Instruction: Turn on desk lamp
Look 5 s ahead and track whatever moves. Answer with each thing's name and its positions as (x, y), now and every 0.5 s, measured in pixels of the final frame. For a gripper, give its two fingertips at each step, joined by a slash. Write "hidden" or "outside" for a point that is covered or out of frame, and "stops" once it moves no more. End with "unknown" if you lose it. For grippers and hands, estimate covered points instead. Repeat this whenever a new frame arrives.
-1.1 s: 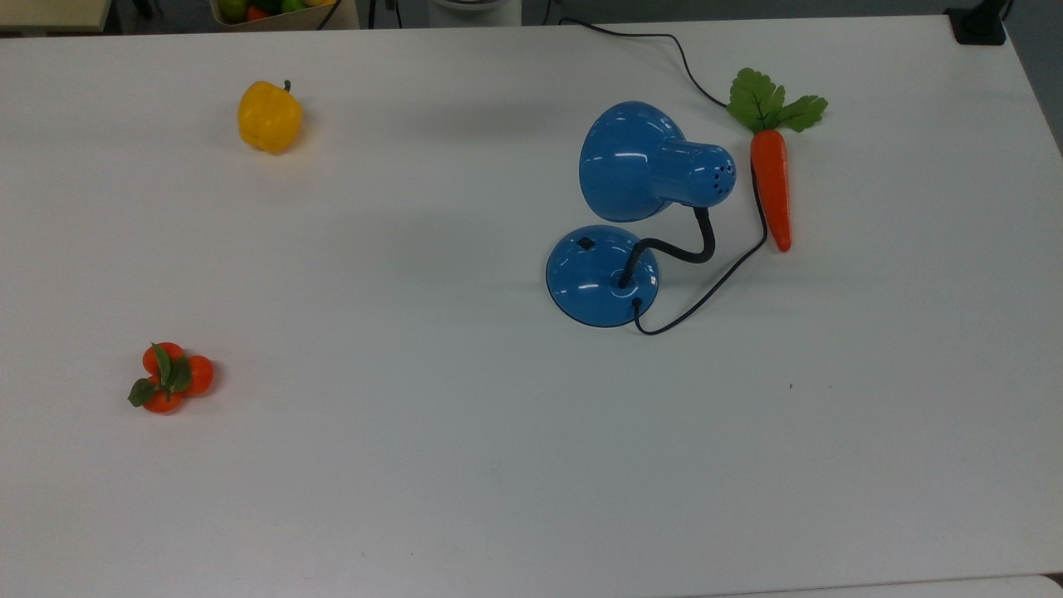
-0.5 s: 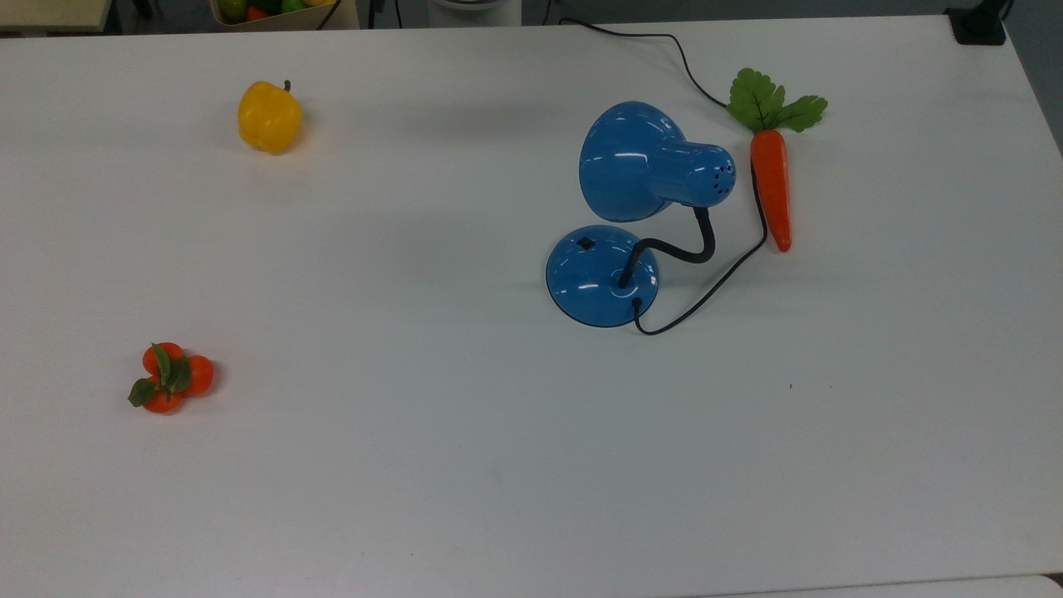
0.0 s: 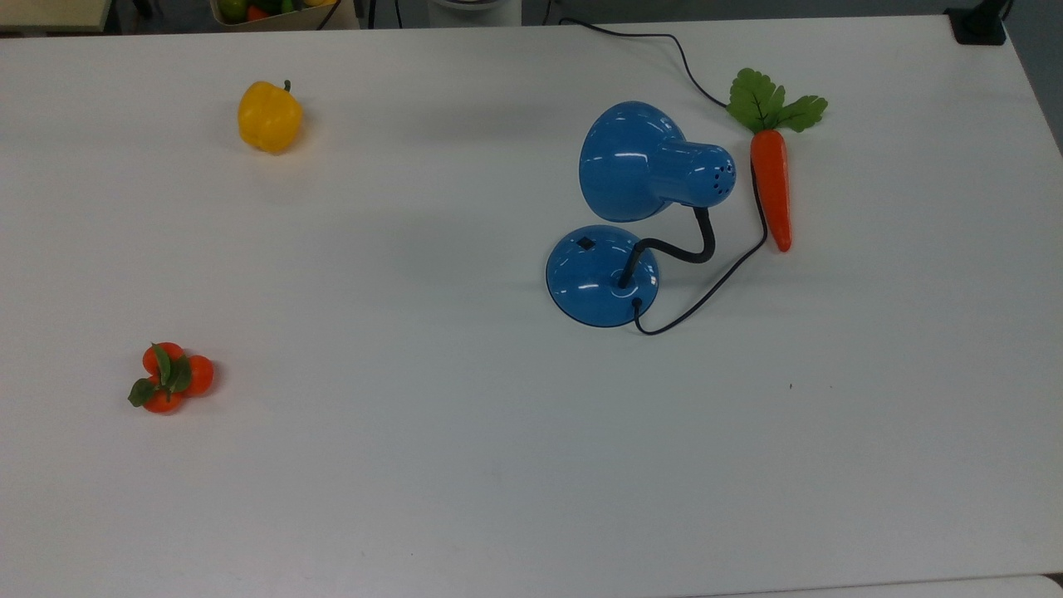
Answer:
gripper: (301, 4)/(356, 11) (329, 13)/(330, 13) (345, 50)/(346, 50) (468, 134)/(469, 134) (517, 175)/(518, 175) (561, 200)/(562, 200) (584, 227)/(584, 227) (586, 237)/(587, 236) (589, 245)/(590, 245) stops

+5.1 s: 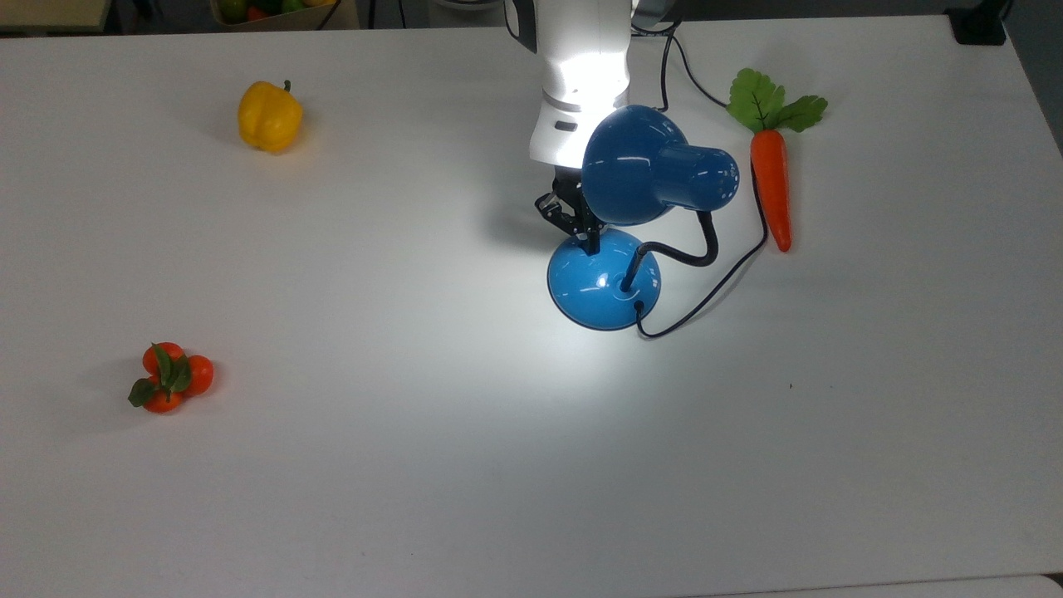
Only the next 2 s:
gripper: (593, 251)/(593, 251) (558, 223)/(559, 223) (487, 146)/(488, 146) (407, 67)/(413, 68) (359, 20)/(436, 29)

